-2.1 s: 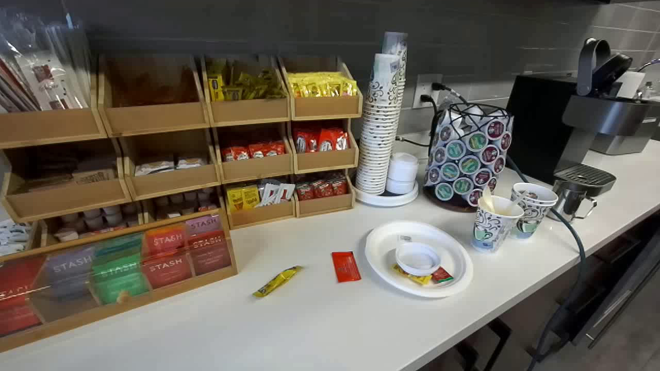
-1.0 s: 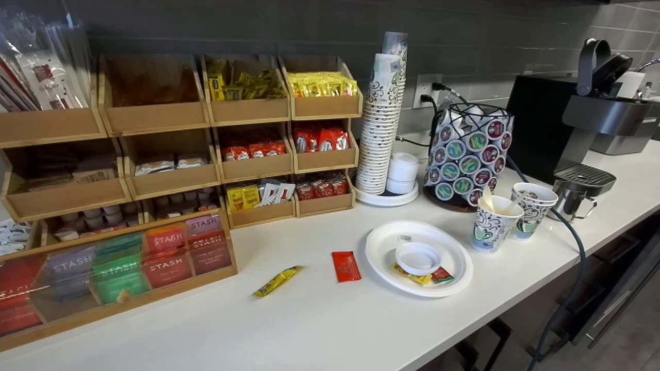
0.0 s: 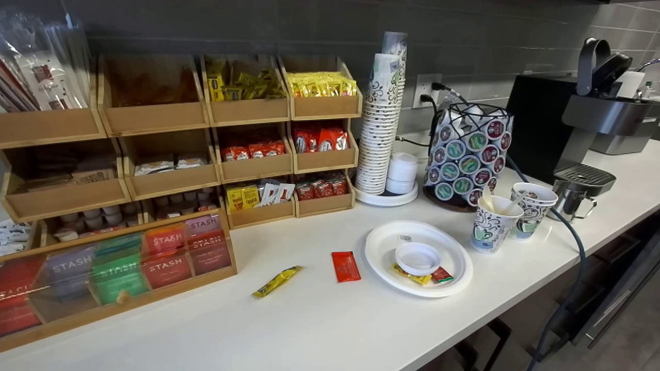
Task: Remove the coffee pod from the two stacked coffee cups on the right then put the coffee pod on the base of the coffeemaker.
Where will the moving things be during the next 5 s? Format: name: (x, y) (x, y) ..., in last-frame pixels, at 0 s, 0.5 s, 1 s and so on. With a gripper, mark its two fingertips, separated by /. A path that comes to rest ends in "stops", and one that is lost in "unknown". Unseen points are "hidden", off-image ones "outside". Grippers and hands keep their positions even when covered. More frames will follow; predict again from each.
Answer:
gripper: outside outside (628, 175)/(586, 180) (620, 174)/(578, 178) (561, 164)/(519, 160) (569, 171)/(526, 171) (567, 167)/(524, 167) (566, 177)/(528, 176) (566, 189)/(534, 184) (546, 192)/(525, 188) (542, 192)/(523, 189)

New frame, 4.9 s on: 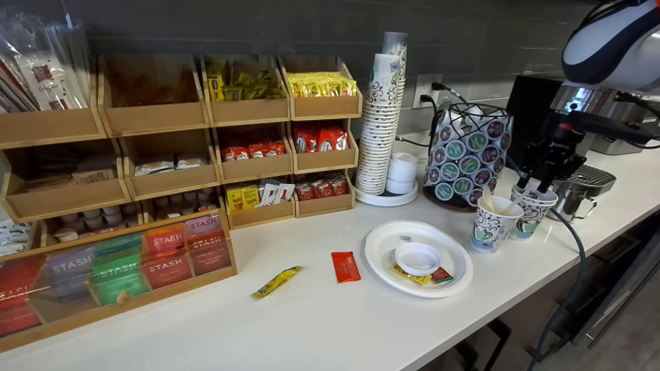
white coffee pod: (531, 200) (531, 200) (532, 202) (540, 200) (545, 182) (556, 163) (567, 150) (569, 152) (568, 155) (570, 159) (576, 162)
gripper: (541, 192)/(522, 188) (541, 197)/(527, 194) (535, 196)/(534, 196) (543, 190)/(542, 190) (543, 174)/(543, 174) (555, 147)/(554, 147) (572, 135)/(572, 135) (572, 141)/(572, 141) (572, 146)/(571, 146) (573, 147)/(573, 147) (582, 151)/(582, 150)

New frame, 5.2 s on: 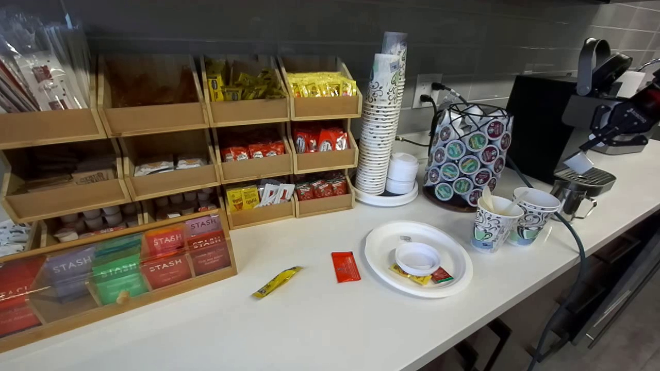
white coffee pod: (579, 163) (595, 165) (612, 167) (616, 178) (619, 180) (621, 168) (617, 160) (607, 163) (597, 167) (603, 171) (600, 173)
gripper: (583, 152)/(582, 151) (596, 148)/(596, 148) (618, 157)/(618, 157) (626, 175)/(626, 175) (627, 175)/(626, 175) (635, 164)/(635, 164) (628, 155)/(628, 155) (620, 156)/(620, 155) (607, 166)/(608, 166) (614, 164)/(614, 163) (617, 168)/(617, 168)

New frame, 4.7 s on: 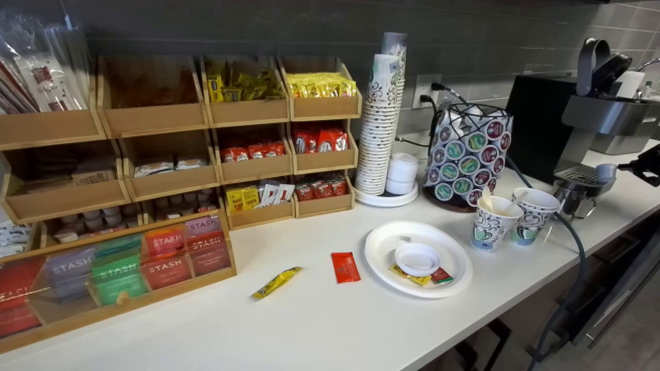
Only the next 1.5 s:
gripper: (619, 168)/(619, 168) (609, 165)/(609, 165) (602, 158)/(603, 156) (640, 171)/(647, 154)

